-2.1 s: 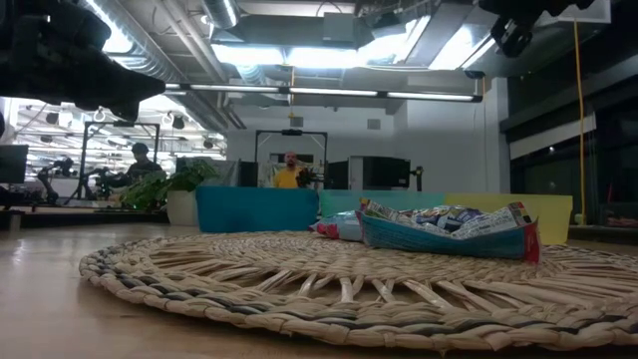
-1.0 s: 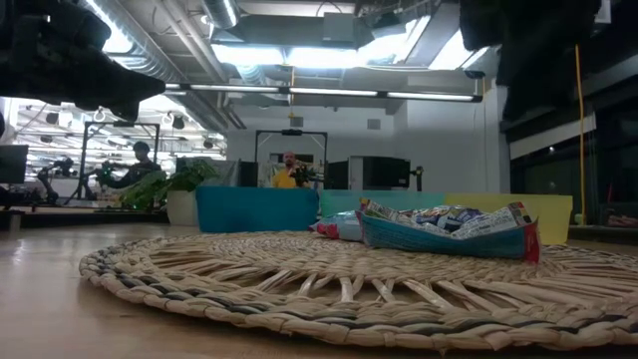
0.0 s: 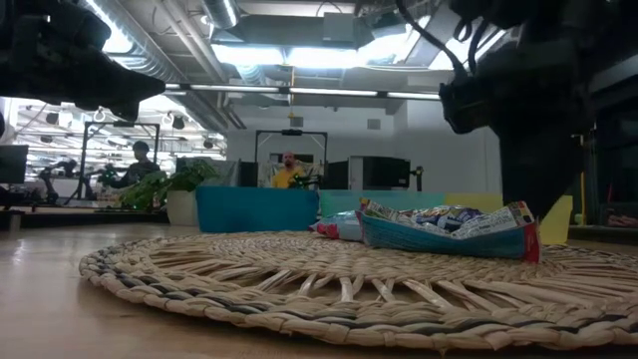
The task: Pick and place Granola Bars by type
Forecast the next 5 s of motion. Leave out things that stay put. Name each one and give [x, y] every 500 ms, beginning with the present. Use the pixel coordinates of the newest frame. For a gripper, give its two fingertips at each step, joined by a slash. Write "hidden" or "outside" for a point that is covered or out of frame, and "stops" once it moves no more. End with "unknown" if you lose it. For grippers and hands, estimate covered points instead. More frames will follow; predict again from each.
blue granola bar: [480, 222] [480, 222] [485, 223] [503, 199] [478, 103] [477, 46] [489, 12] [520, 11] [514, 21] hidden hidden
robot's right gripper: [506, 215]/[521, 231] [497, 236]/[511, 247] [511, 242]/[513, 244] [542, 207]/[543, 208] [500, 95]/[501, 95] [490, 33]/[490, 34] outside outside [536, 23]/[536, 23] [502, 92]/[502, 93] [506, 165]/[506, 165]

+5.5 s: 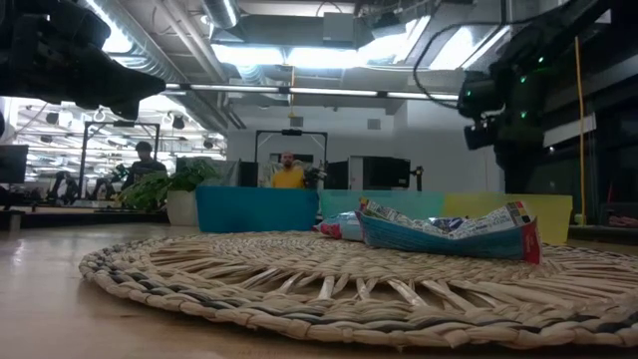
robot's right gripper: [509, 203]/[509, 203] [507, 227]/[507, 227] [510, 227]/[512, 227] [507, 217]/[511, 219] [462, 159]/[466, 163] [425, 93]/[427, 103] [420, 57]/[422, 71] [425, 34]/[428, 50] [422, 40]/[428, 54] [421, 121]/[427, 124] [423, 178]/[439, 181]

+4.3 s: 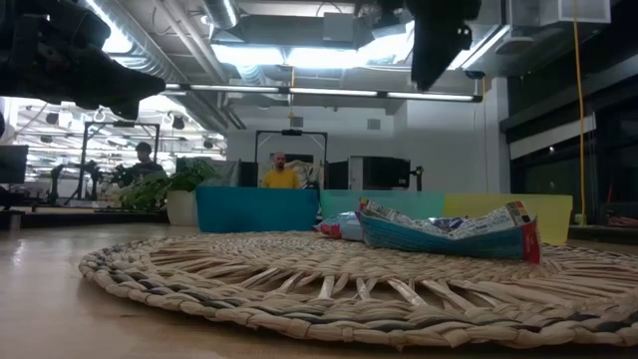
blue and purple granola bar: [443, 230] [443, 230] [443, 230] [443, 230] [443, 230] [444, 229] [446, 202] [446, 137] [446, 65] [456, 56] [468, 63]
robot's right gripper: [417, 81]/[423, 90] [427, 173]/[438, 173] [410, 176]/[431, 183] [411, 223]/[434, 221] [413, 243]/[437, 236] [419, 241]/[431, 238] [425, 220]/[433, 220] [422, 146]/[429, 151] [425, 71]/[431, 80] [453, 59]/[457, 66] [458, 60]/[461, 64]

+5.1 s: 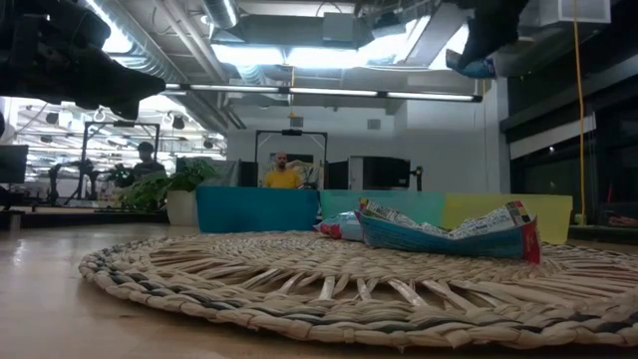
blue and purple granola bar: [471, 64] [461, 102] [453, 140] [457, 175] hidden hidden hidden hidden hidden hidden hidden
robot's right gripper: [462, 67]/[465, 70] [456, 105]/[461, 106] [445, 141]/[449, 141] [445, 176]/[450, 177] [451, 203]/[457, 203] [456, 215]/[461, 216] [454, 215]/[463, 217] [453, 200]/[464, 205] [439, 146]/[443, 159] [415, 38]/[401, 64] [403, 8]/[391, 40]

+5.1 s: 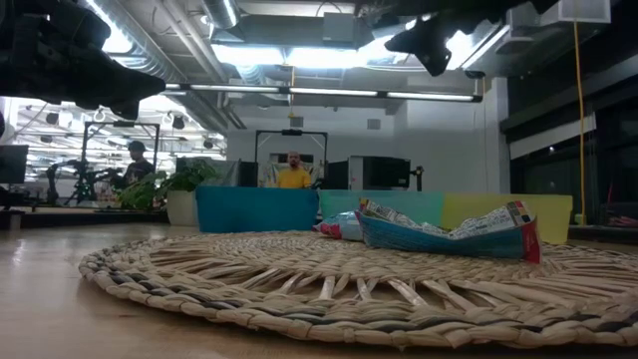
pink and light blue granola bar: [359, 226] [359, 226] [359, 226] [359, 226] [359, 226] [359, 228] [354, 228] [345, 226] [339, 225] stops
round woven placemat: [379, 281] [379, 281] [379, 281] [379, 281] [379, 281] [379, 281] [376, 283] [370, 288] stops
robot's right gripper: [395, 15]/[387, 47] [330, 64]/[338, 105] [328, 166]/[357, 180] [336, 214]/[368, 223] [340, 218]/[368, 226] [340, 231]/[367, 238] [342, 231]/[365, 237] [347, 224]/[362, 229] [314, 150]/[326, 158] [329, 179]/[344, 189] [322, 208]/[349, 217]

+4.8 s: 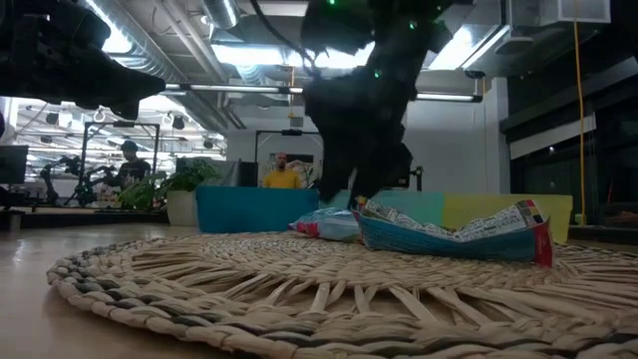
pink and light blue granola bar: [339, 225] [340, 226] [343, 223] [348, 214] [347, 169] [357, 129] [368, 89] [373, 60] [368, 105] [368, 161] [380, 189]
robot's right gripper: [321, 197]/[348, 207] [322, 220]/[344, 226] [327, 224]/[339, 227] [333, 222]/[334, 222] [321, 169]/[322, 169] [320, 104]/[321, 105] [345, 51]/[345, 51] [368, 61]/[369, 61] [358, 90]/[359, 90] [357, 160]/[357, 160] [368, 189]/[368, 189]

